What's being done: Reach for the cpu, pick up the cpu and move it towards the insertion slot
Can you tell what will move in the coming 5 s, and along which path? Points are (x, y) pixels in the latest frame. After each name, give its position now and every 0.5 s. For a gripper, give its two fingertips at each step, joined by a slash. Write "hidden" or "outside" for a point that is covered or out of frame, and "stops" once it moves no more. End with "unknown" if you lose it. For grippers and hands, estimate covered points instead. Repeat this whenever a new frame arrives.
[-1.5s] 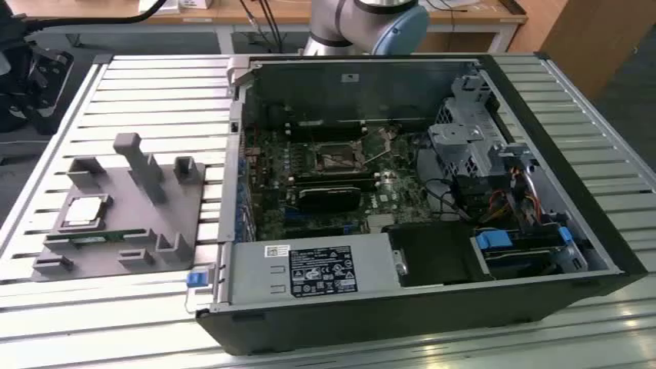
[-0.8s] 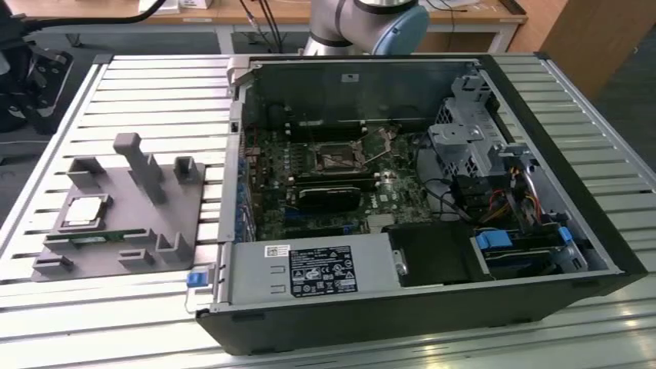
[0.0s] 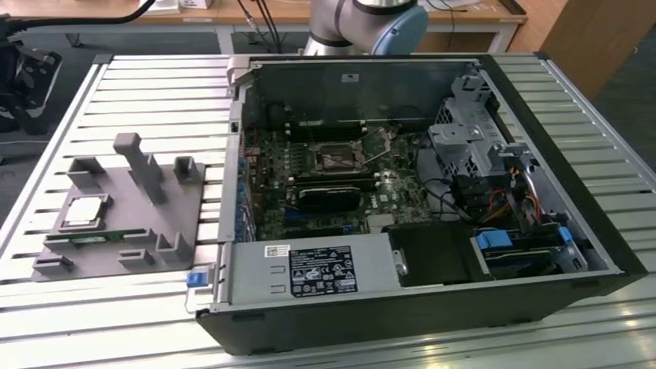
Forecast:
gripper: (42, 130)/(41, 130) (31, 131)/(30, 131) (21, 132)/(21, 132) (13, 133)/(13, 133) (13, 135)/(7, 136) (27, 140)/(0, 141) (38, 143)/outside (49, 146)/outside (57, 149)/outside (61, 154)/outside (64, 158)/outside

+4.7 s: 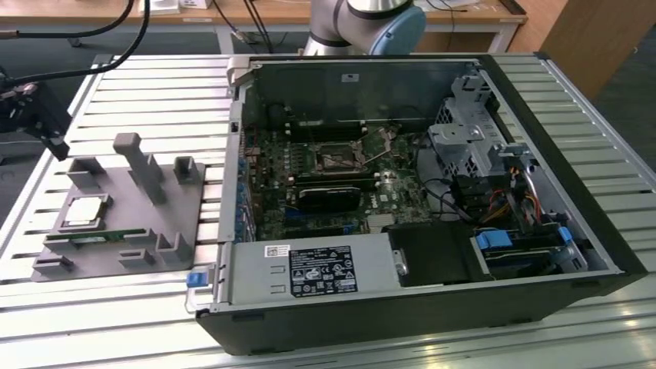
gripper: (62, 156)/outside (65, 159)/outside (67, 162)/(3, 165) (69, 164)/(5, 168) (72, 167)/(8, 171) (74, 170)/(12, 174) (77, 173)/(15, 177) (81, 178)/(20, 182) (84, 182)/(24, 186) (88, 186)/(29, 190) (91, 190)/(33, 193)

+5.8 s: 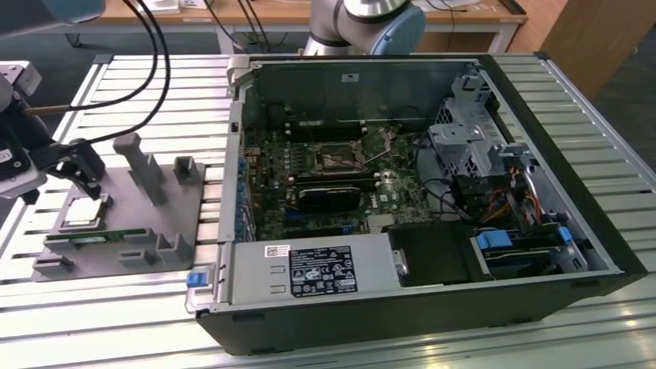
gripper: (96, 195)/(39, 199) (99, 199)/(43, 203) (102, 201)/(47, 205) (105, 204)/(51, 208) (107, 207)/(56, 211) (106, 208)/(59, 211) (107, 208)/(60, 212) (107, 208)/(62, 212) (104, 208)/(63, 211) stops

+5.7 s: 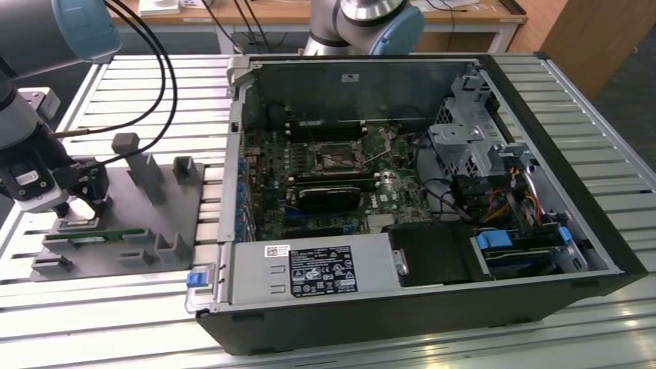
silver square CPU: (81, 208) (79, 207) (76, 204) (70, 198) (67, 194) (64, 192) (62, 189) (60, 187) (59, 186) stops
gripper: (100, 211)/(69, 213) (99, 210)/(69, 212) (96, 207)/(65, 209) (92, 201)/(60, 204) (89, 198)/(56, 200) (87, 196)/(55, 199) (85, 193)/(52, 196) (84, 192)/(50, 194) (82, 190)/(49, 193) stops

